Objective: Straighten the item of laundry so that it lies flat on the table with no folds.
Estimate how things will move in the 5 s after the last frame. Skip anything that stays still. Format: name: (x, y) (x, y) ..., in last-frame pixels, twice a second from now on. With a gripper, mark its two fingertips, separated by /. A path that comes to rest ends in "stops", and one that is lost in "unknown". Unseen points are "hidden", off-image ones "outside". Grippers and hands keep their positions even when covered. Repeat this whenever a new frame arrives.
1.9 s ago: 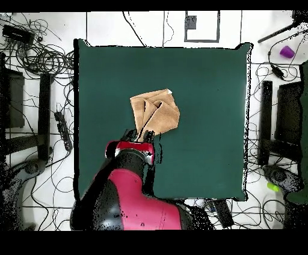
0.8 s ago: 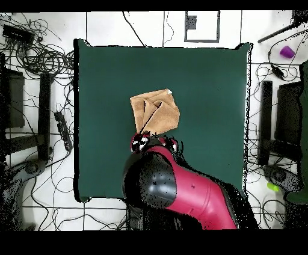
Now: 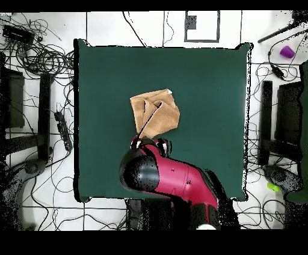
gripper: (150, 137)/(161, 138) (156, 136)/(166, 136) (162, 138)/(172, 138) (148, 122)/(157, 123) (140, 100)/(150, 101) (156, 88)/(165, 89) (158, 87)/(167, 88) (157, 87)/(166, 88) (157, 90)/(166, 90) (153, 97)/(162, 97) (151, 106)/(160, 107)

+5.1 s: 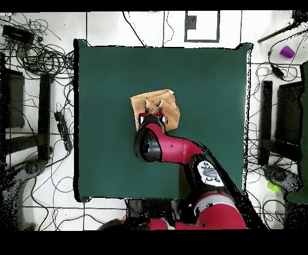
gripper: (151, 108)/(160, 108) (151, 114)/(160, 114) (151, 112)/(160, 112) stops

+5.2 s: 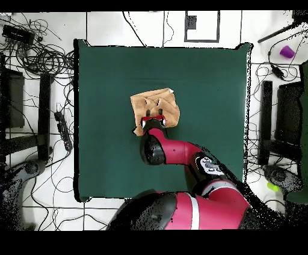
tan towel: (154, 111) (154, 110) (154, 110) (155, 111) (155, 113) (156, 116) (157, 119) (153, 121) (141, 119) (128, 108) (128, 88)
gripper: (151, 110)/(160, 109) (157, 108)/(157, 108) (157, 108)/(157, 108) (157, 109)/(158, 109) (159, 115)/(160, 115) (165, 119)/(166, 119) (165, 123)/(166, 123) (158, 124)/(158, 124) (138, 118)/(139, 118) (128, 104)/(129, 104) (132, 83)/(133, 83)

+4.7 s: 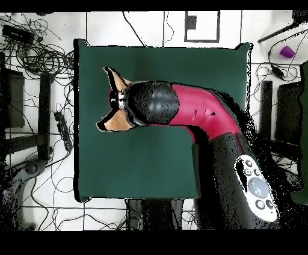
tan towel: (125, 101) (130, 79) (131, 58) (135, 43) (141, 38) (149, 38) (158, 51) (156, 65) (152, 77) (151, 84) (155, 87)
gripper: (129, 97)/(130, 97) (134, 74)/(135, 74) (135, 43)/(136, 43) (138, 30)/(139, 30) (145, 22)/(146, 22) (158, 24)/(159, 24) (163, 46)/(164, 46) (154, 66)/(155, 66) (148, 79)/(148, 79) (146, 87)/(147, 87) (153, 92)/(153, 92)

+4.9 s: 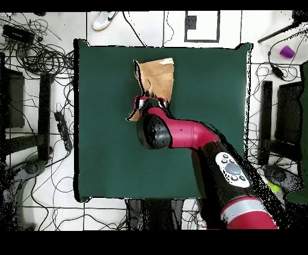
tan towel: (154, 87) (159, 89) (163, 90) (165, 90) (173, 92) (182, 94) (189, 92) (187, 95) stops
gripper: (151, 92)/(152, 92) (163, 96)/(164, 96) (169, 99)/(169, 99) (171, 98)/(172, 98) (179, 97)/(180, 98) (199, 98)/(200, 98) (211, 98)/(211, 98) (201, 100)/(201, 100) (200, 99)/(200, 99) (204, 98)/(204, 98) (202, 100)/(203, 100)

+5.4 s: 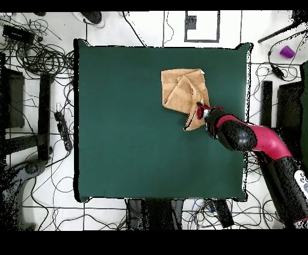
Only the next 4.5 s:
tan towel: (187, 95) (187, 95) (187, 95) (187, 95) (190, 96) (200, 103) (202, 107) stops
gripper: (201, 102)/(201, 102) (202, 101)/(203, 101) (202, 101)/(203, 101) (202, 102)/(202, 102) (208, 102)/(209, 102) (219, 110)/(220, 110) (220, 113)/(220, 113) (216, 114)/(217, 114) stops

